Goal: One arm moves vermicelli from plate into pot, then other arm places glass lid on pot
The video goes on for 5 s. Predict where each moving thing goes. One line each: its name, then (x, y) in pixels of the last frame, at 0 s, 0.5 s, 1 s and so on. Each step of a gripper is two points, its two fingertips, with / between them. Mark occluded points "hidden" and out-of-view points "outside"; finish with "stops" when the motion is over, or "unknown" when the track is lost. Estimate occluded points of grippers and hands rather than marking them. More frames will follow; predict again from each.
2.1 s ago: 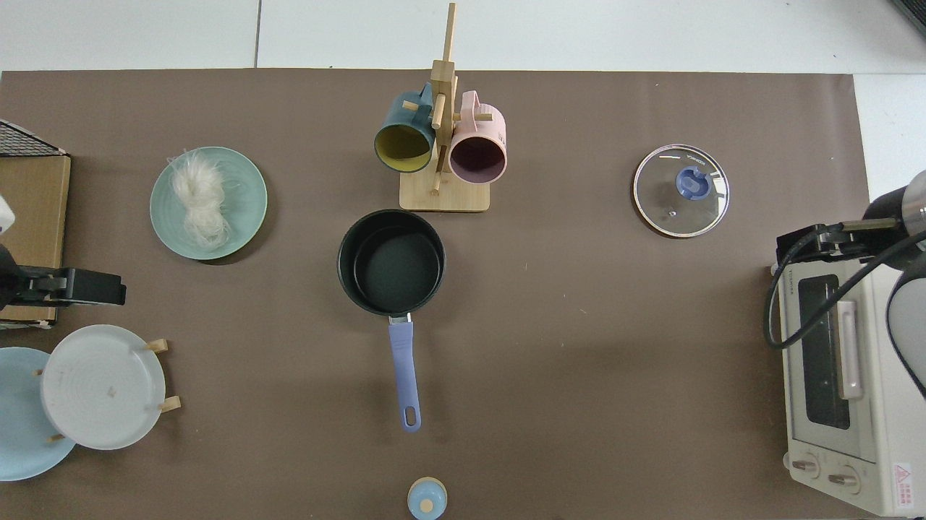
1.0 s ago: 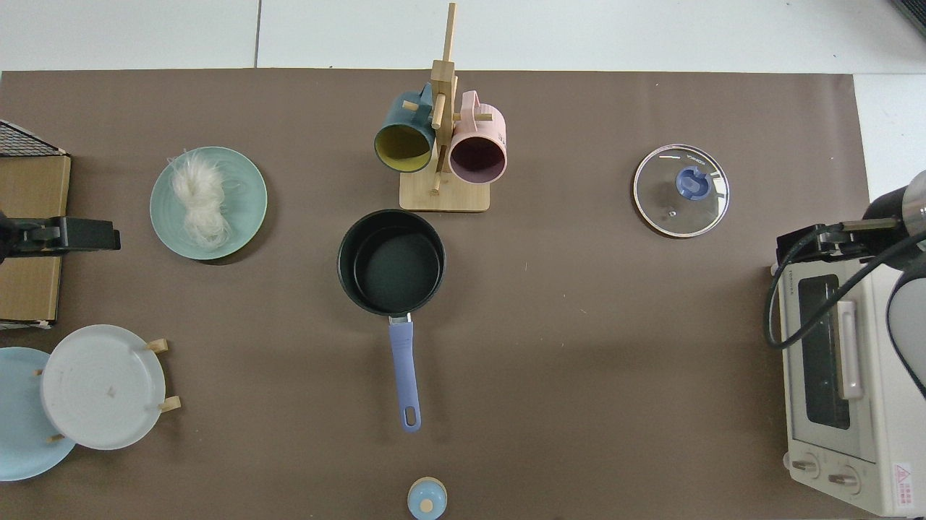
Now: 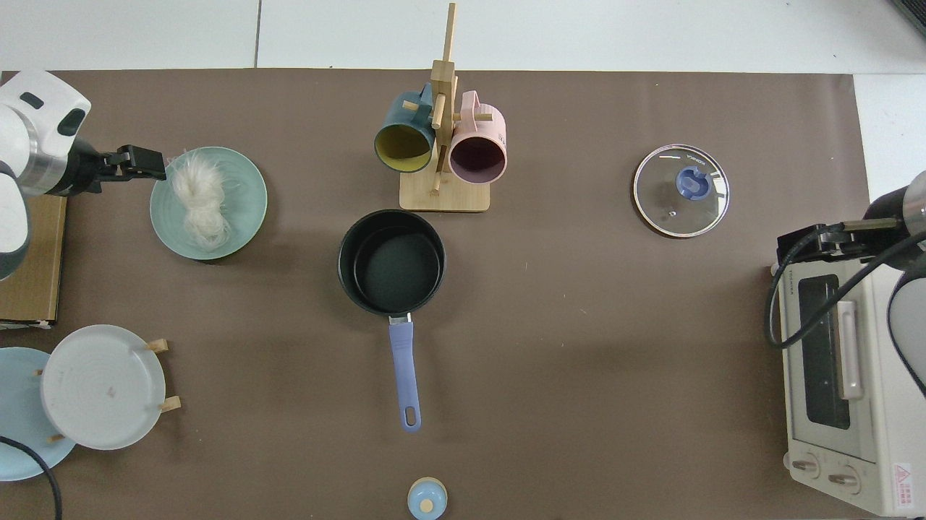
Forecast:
white vermicelli bundle: (201, 201) (201, 201) (201, 201) (193, 196) (226, 203) (308, 230) (374, 252) (402, 266) (396, 261) stops
robot's left gripper: (162, 173)/(102, 185) (209, 172)/(160, 190) (234, 195)/(186, 209) (214, 209)/(191, 213) (207, 201)/(179, 205) (355, 239)/(328, 242) (388, 257)/(364, 260) (414, 270)/(392, 273) (413, 256)/(381, 261) (364, 226)/(306, 239) (235, 237)/(162, 249)
robot's right gripper: (863, 256)/(787, 258) (863, 255)/(787, 257) (864, 250)/(788, 252) (864, 249)/(788, 251) (864, 246)/(788, 247) (850, 208)/(775, 211) (764, 142)/(702, 145) (719, 135)/(665, 135) (717, 151)/(666, 150) (710, 162)/(661, 161) (712, 176)/(662, 178)

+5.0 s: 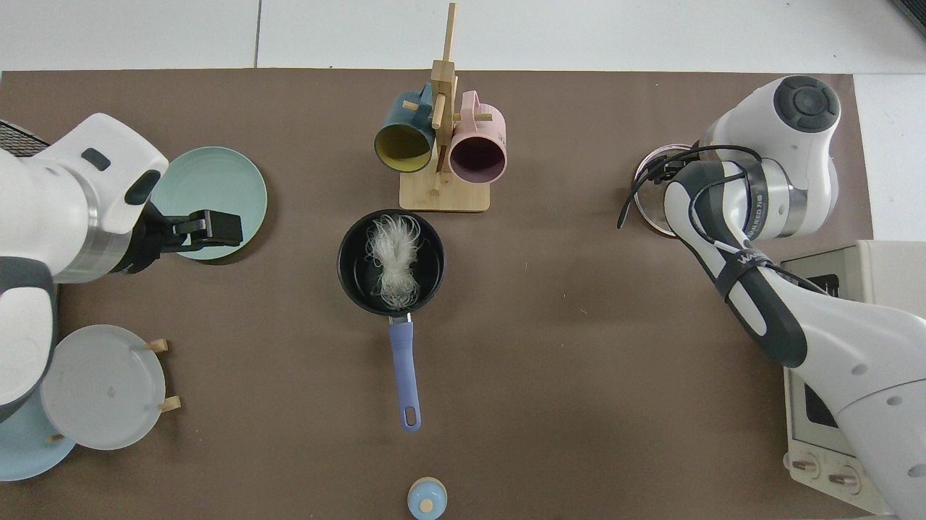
glass lid with blue knob: (680, 191) (680, 191) (680, 191) (661, 187) (617, 220) hidden hidden (401, 264) stops
robot's left gripper: (237, 236)/(164, 249) (144, 278)/(64, 285) (135, 258)/(53, 265) (128, 262)/(46, 270) stops
robot's right gripper: (712, 176)/(662, 177) (714, 178)/(664, 180) (709, 182)/(674, 184) (693, 167)/(659, 170) (686, 209)/(641, 214) (577, 251)/(531, 255) (441, 266)/(401, 270) (423, 258)/(386, 262) (420, 249)/(384, 253) stops

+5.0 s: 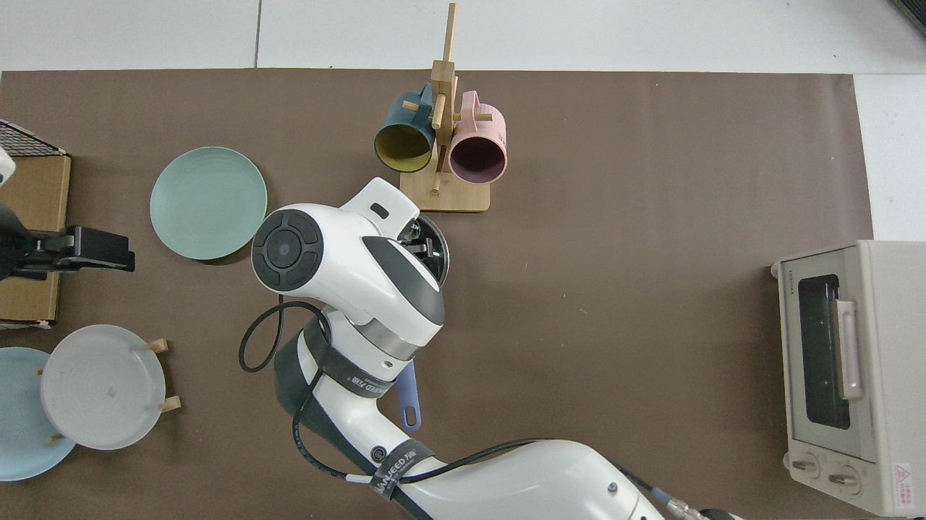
robot's right gripper: (418, 248)/(383, 252) (415, 245)/(380, 249) (415, 245)/(379, 249) (415, 245)/(374, 249) (423, 242)/(367, 248) (416, 217)/(380, 219) (390, 197)/(389, 197) (405, 181)/(405, 181) (399, 190)/(398, 191) (400, 197)/(399, 197) (399, 200)/(399, 200)

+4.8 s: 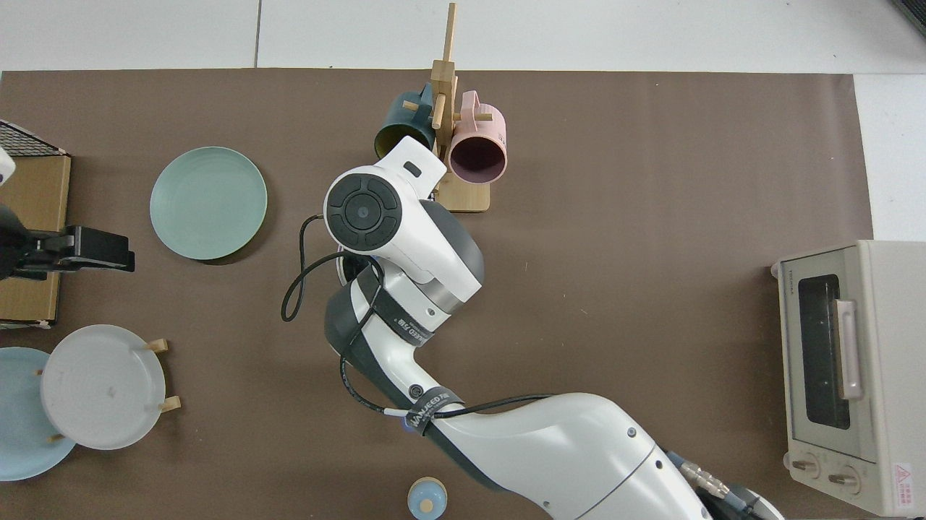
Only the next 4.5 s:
robot's right gripper: (399, 200)/(399, 200) (401, 199)/(400, 199) (387, 228)/(387, 228) (503, 281)/(498, 281) (663, 286)/(631, 285) (824, 270)/(745, 259) (862, 271)/(782, 261) (850, 251)/(771, 243) stops

